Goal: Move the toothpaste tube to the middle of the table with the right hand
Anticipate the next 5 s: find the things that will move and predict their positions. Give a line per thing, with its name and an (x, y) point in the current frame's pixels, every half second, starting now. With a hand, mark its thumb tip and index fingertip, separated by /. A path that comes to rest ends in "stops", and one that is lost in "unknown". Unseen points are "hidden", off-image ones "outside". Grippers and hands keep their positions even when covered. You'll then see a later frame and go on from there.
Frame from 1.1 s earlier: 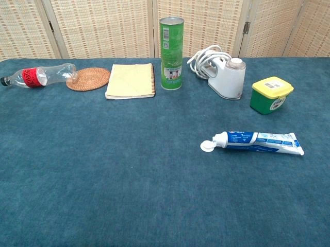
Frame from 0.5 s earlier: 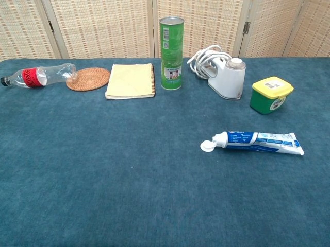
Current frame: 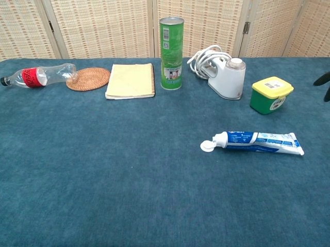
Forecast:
blue and white toothpaste tube: (255, 143) (255, 143) (255, 142) (252, 140) (246, 137) (221, 116) (181, 107) (144, 100) (109, 95) (88, 92) (75, 90)
right robot hand: (329, 129)/(313, 84) (286, 150)/(264, 118) (258, 150)/(244, 128) (250, 146)/(241, 130) (241, 141)/(236, 126) (218, 119)/(214, 102) (182, 113)/(179, 93) (147, 107)/(147, 86) (112, 103)/(113, 82) (89, 100)/(92, 80) (75, 96)/(79, 78)

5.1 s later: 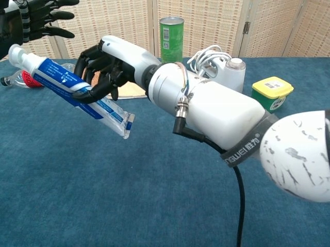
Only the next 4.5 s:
blue and white toothpaste tube: (72, 89) (74, 86) (75, 94) (74, 98) (76, 100) (105, 103) (157, 115) (191, 131) (186, 137) (185, 138)
left robot hand: (4, 0)/(71, 0) (25, 0)/(86, 0) (51, 11)/(101, 16) (59, 28)/(105, 30) (59, 28)/(103, 33) (31, 13)/(72, 24) (4, 8)/(40, 20) (0, 20)/(30, 26) (0, 23)/(27, 28) outside
right robot hand: (72, 96)/(77, 77) (72, 92)/(77, 75) (71, 96)/(77, 79) (69, 100)/(74, 84) (69, 101)/(75, 86) (98, 104)/(102, 90) (149, 118)/(147, 104) (190, 133)/(171, 111) (211, 113)/(177, 71) outside

